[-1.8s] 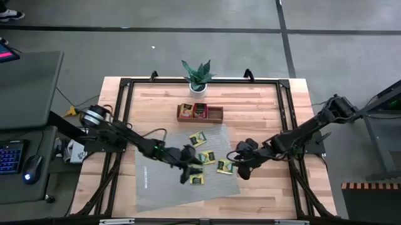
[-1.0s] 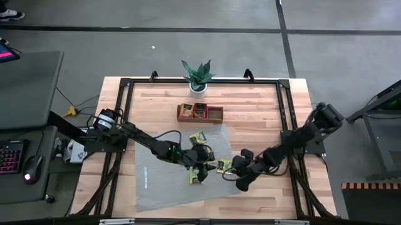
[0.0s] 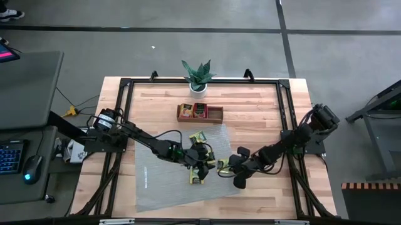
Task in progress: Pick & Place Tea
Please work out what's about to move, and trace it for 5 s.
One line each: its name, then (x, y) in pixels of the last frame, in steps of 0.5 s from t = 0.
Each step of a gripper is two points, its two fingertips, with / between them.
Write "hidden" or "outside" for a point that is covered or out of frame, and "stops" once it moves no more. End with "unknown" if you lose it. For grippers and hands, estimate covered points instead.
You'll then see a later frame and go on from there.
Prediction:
yellow-green tea packet: (225, 166) (223, 166) (222, 166) (222, 166) (221, 166) (220, 166) (217, 164) (217, 164) (217, 164) (214, 160) (213, 141)
robot's left gripper: (213, 161)/(216, 167) (211, 161)/(214, 166) (213, 158)/(218, 160) (214, 159)/(219, 161) (213, 162)/(218, 164) (213, 162)/(218, 164) (213, 161)/(218, 163) (213, 161)/(214, 161) (214, 161)/(214, 161) (213, 158)/(213, 158) (205, 145)/(205, 145)
robot's right gripper: (229, 170)/(229, 170) (228, 170)/(228, 170) (227, 170)/(227, 170) (227, 169)/(227, 169) (227, 169)/(227, 169) (224, 169)/(224, 169) (222, 167)/(222, 167) (222, 167)/(222, 167) (222, 168)/(222, 168) (222, 168)/(222, 168) (226, 178)/(226, 178)

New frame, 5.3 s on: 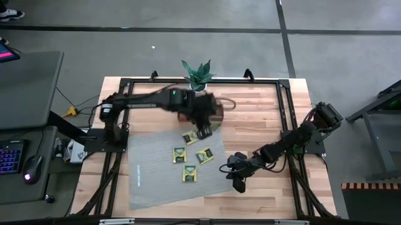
yellow-green tea packet: (212, 128) (212, 109) (213, 112) (213, 112) (214, 112) stops
robot's left gripper: (208, 124)/(208, 124) (208, 105)/(208, 105) (210, 105)/(210, 105) (214, 101)/(214, 101) (212, 100)/(212, 100) (211, 102)/(211, 102) (210, 103)/(210, 103) (211, 103)/(211, 103) (208, 107)/(208, 107) (209, 100)/(209, 105) (208, 94)/(209, 99)
robot's right gripper: (226, 179)/(226, 179) (232, 181)/(232, 181) stops

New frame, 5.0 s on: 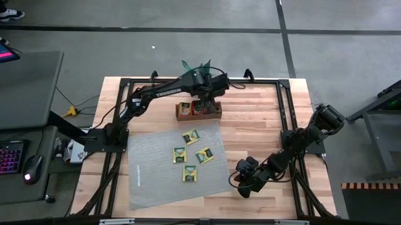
robot's left gripper: (208, 94)/(209, 99) (202, 100)/(202, 100) (188, 119)/(188, 119) (189, 143)/(189, 143) (199, 153)/(199, 153) (200, 158)/(200, 158) (199, 157)/(199, 157) (196, 154)/(196, 154) (194, 153)/(199, 153) (199, 157)/(205, 157) (201, 157)/(204, 158)
robot's right gripper: (234, 180)/(234, 180) (230, 179)/(230, 179) (227, 178)/(227, 178) (219, 174)/(219, 174) (212, 156)/(212, 156) stops

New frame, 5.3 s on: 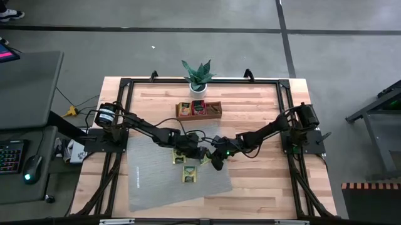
yellow-green tea packet: (204, 157) (204, 156) (206, 150) (211, 143) (210, 137) (208, 130) (207, 127) (206, 126) (204, 126) (205, 126) (222, 121)
robot's left gripper: (202, 159)/(202, 159) (202, 157)/(202, 157) (205, 151)/(205, 151) (209, 146)/(209, 146) (207, 138)/(207, 138) (206, 132)/(206, 132) (206, 128)/(206, 128) (207, 128)/(207, 128) (206, 128)/(206, 128) (206, 127)/(207, 131) (207, 126)/(208, 134)
robot's right gripper: (210, 159)/(210, 159) (210, 160)/(210, 160) (212, 156)/(212, 156) (226, 142)/(226, 142) (226, 131)/(226, 131) (215, 135)/(215, 129) (212, 130)/(213, 123) (213, 127)/(213, 124) (213, 126)/(213, 126) (213, 126)/(213, 126) (225, 122)/(225, 122)

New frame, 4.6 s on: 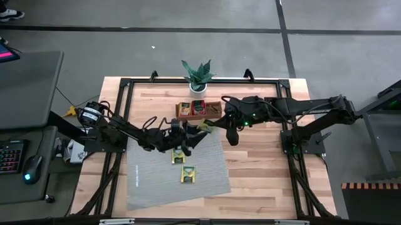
yellow-green tea packet: (206, 126) (222, 122) (221, 124) (217, 120) (213, 115) (213, 113) (213, 110) stops
robot's left gripper: (207, 127)/(207, 133) (206, 126)/(208, 133) (209, 137)/(207, 144) (209, 140)/(207, 147) (209, 140)/(207, 146) (209, 140)/(207, 146) (209, 139)/(207, 145) (209, 140)/(207, 145) (209, 140)/(207, 145) (209, 140)/(208, 145) (195, 139)/(199, 145)
robot's right gripper: (213, 125)/(213, 125) (228, 122)/(228, 122) (225, 123)/(225, 123) (220, 115)/(220, 115) (215, 115)/(215, 115) (217, 108)/(217, 108) (219, 103)/(219, 103) (216, 104)/(216, 104) (216, 107)/(216, 107) (214, 107)/(215, 104) (215, 107)/(216, 101)

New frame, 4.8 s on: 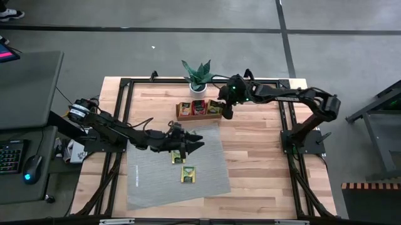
robot's left gripper: (204, 138)/(205, 144) (185, 139)/(191, 145) (177, 140)/(184, 144) (174, 143)/(182, 146) (177, 142)/(184, 144) (177, 141)/(184, 143) (177, 142)/(184, 144) (177, 140)/(184, 141) (177, 139)/(184, 138) (179, 137)/(186, 136) (181, 138)/(188, 137)
robot's right gripper: (215, 106)/(217, 100) (212, 117)/(213, 113) (203, 130)/(203, 130) (195, 139)/(195, 139) (197, 138)/(197, 138) (195, 139)/(195, 139) (195, 138)/(195, 138) (196, 140)/(196, 140) stops

